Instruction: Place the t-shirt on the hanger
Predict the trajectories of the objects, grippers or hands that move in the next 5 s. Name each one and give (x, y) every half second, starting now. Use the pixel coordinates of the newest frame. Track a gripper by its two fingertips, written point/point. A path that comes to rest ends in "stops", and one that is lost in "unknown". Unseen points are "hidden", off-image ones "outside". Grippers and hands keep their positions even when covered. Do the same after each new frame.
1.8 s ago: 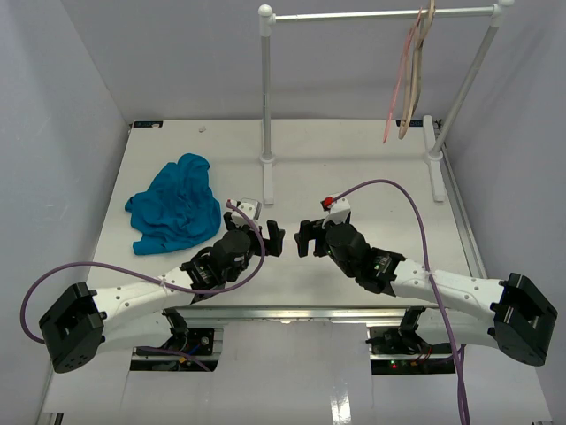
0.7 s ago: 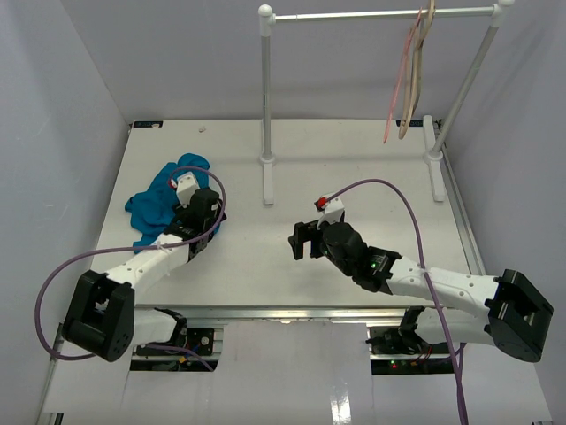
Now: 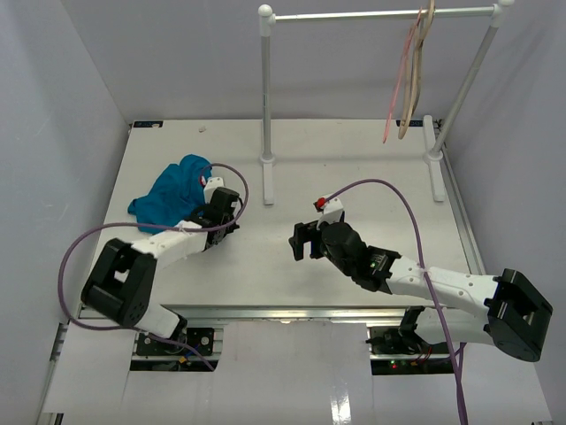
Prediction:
teal t-shirt: (180, 208) (240, 235) (268, 248) (267, 248) (267, 248) (267, 246) (265, 230) (263, 223) stops
robot's left gripper: (227, 222)/(227, 222) (272, 219)/(272, 219) (256, 243)/(275, 245) (237, 215)/(257, 211) (224, 225)/(243, 219) (237, 222)/(237, 222) (223, 196)/(223, 196) (225, 224)/(225, 224) (223, 218)/(223, 218) (222, 210)/(222, 210) (217, 204)/(217, 204)
robot's right gripper: (290, 239)/(317, 230) (293, 234)/(320, 226) (293, 236)/(316, 229) (281, 245)/(302, 234) (267, 235)/(292, 226) (265, 237)/(283, 233) (314, 188)/(314, 188) (344, 212)/(344, 212) (291, 242)/(308, 232) (284, 236)/(293, 231) (312, 212)/(312, 212)

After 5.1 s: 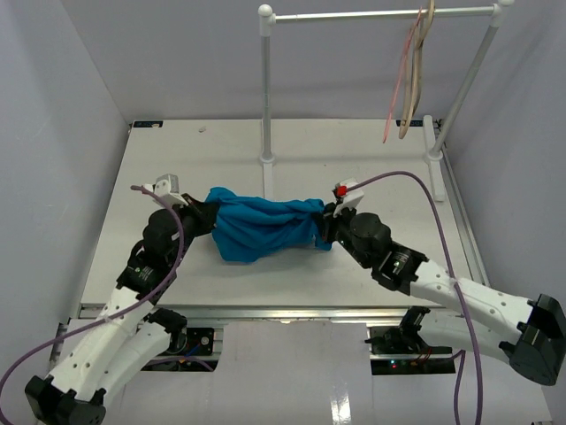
teal t-shirt: (264, 226) (266, 229) (268, 233) (268, 233) (268, 233) (269, 232) (272, 229) (276, 227) stops
robot's left gripper: (217, 204)/(217, 204) (235, 204)/(236, 203) (217, 202)/(237, 197) (224, 255)/(240, 251) (227, 263)/(242, 259) (239, 241)/(239, 241) (237, 217)/(237, 217) (238, 217)/(238, 217) (238, 216)/(238, 216) (237, 216)/(237, 216) (233, 227)/(233, 227)
robot's right gripper: (313, 213)/(314, 213) (308, 232)/(318, 229) (311, 224)/(328, 219) (303, 251)/(317, 245) (298, 262)/(311, 254) (286, 260)/(297, 247) (282, 265)/(289, 249) (281, 268)/(286, 258) (279, 268)/(283, 259) (282, 256)/(282, 256) (280, 261)/(280, 261)

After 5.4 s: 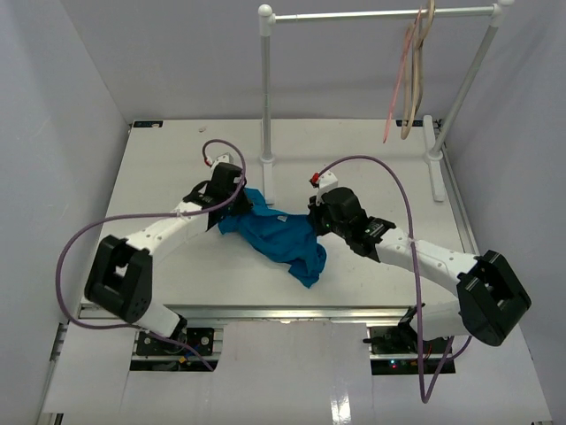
robot's left gripper: (247, 204)/(250, 203) (242, 186)/(260, 186) (246, 207)/(263, 211) (244, 212)/(257, 216) (245, 214)/(250, 216) (248, 206)/(257, 209) (245, 207)/(259, 210) (250, 207)/(261, 211) (253, 207)/(253, 207) (249, 201)/(249, 201) (251, 222)/(251, 222)
robot's right gripper: (308, 218)/(308, 218) (309, 224)/(309, 224) (309, 225)/(309, 225) (309, 225)/(309, 225) (310, 225)/(310, 225) (310, 225)/(310, 225) (310, 225)/(310, 225) (311, 225)/(311, 225) (312, 226)/(313, 226) (312, 226)/(313, 226) (313, 218)/(327, 213)

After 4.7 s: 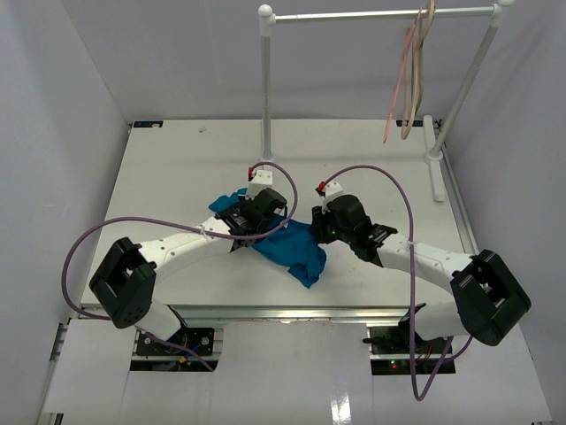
pink wire hanger: (402, 71) (402, 71) (402, 71) (402, 71) (400, 71) (397, 70) (394, 69) (387, 67) (382, 65) (378, 92) (340, 180)
robot's left gripper: (251, 214)/(251, 214) (246, 225)/(246, 225) (247, 226)/(247, 226) (247, 225)/(247, 225) (247, 225)/(247, 225) (249, 226)/(249, 226) (249, 225)/(249, 225) (249, 225)/(249, 225) (249, 224)/(249, 224) (251, 224)/(251, 224) (256, 202)/(256, 202)
robot's right gripper: (310, 229)/(315, 227) (323, 166)/(338, 162) (364, 115)/(382, 113) (385, 114)/(403, 113) (384, 113)/(398, 113) (390, 99)/(394, 98) (387, 101)/(390, 101) (387, 100)/(387, 100) (391, 89)/(391, 89) (385, 117)/(386, 117) (358, 211)/(358, 211)

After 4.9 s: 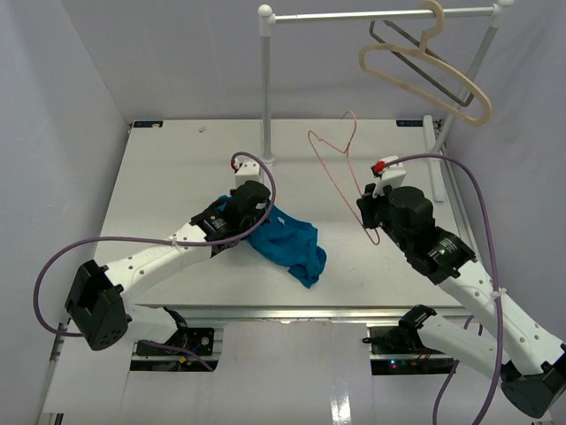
teal t-shirt: (276, 234) (276, 234) (275, 234) (275, 234) (275, 234) (274, 233) (273, 229) (274, 227) (273, 223) (274, 218) (274, 211)
pink wire hanger: (344, 174) (326, 205) (318, 225) (317, 229) (319, 227) (311, 226) (295, 215) (280, 206) (279, 202) (287, 199) (297, 197)
beige plastic hanger: (425, 72) (411, 69) stops
robot's left gripper: (260, 206)/(260, 206) (251, 193)/(251, 193) (250, 193)/(250, 193) (247, 192)/(247, 192) (246, 191)/(246, 191) (248, 189)/(248, 189) (259, 187)/(259, 187) (271, 184)/(271, 184) (283, 192)/(285, 193) (273, 199)/(286, 209) (255, 172)/(269, 188)
robot's right gripper: (358, 200)/(358, 200) (351, 232)/(351, 232) (343, 255)/(343, 255) (342, 257)/(342, 257) (347, 252)/(347, 252) (343, 254)/(343, 254) (324, 242)/(324, 242) (309, 234)/(310, 234) (305, 226)/(305, 225) (315, 225)/(315, 225) (326, 226)/(326, 225)

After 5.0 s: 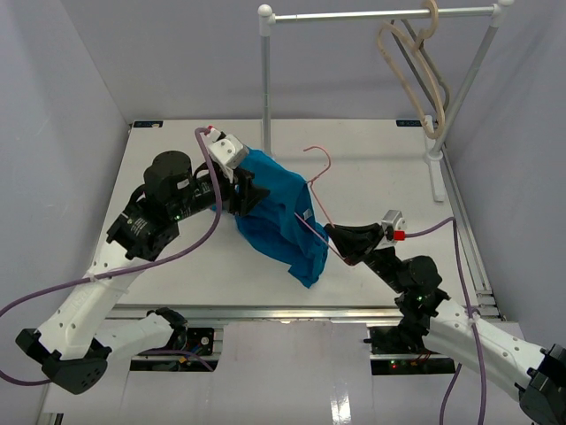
teal t-shirt: (274, 211) (274, 221) (272, 230) (264, 238) (256, 243) (255, 232) stops
pink wire hanger: (297, 197) (293, 211) (287, 221) (278, 232) (272, 235) (264, 207) (253, 200) stops
robot's left gripper: (255, 174)/(269, 189) (270, 148)/(279, 176) (280, 195)/(280, 220) (282, 216)/(282, 222) (279, 227)/(279, 227) (261, 198)/(261, 198) (247, 191)/(247, 191) stops
robot's right gripper: (325, 225)/(325, 225) (324, 239)/(324, 239) (323, 243)/(323, 243) (316, 249)/(316, 249) (313, 248)/(317, 239) (315, 228)/(326, 220) (301, 223)/(304, 222) (284, 235)/(287, 234) (308, 210)/(317, 207) (294, 215)/(306, 210) (295, 214)/(305, 212)

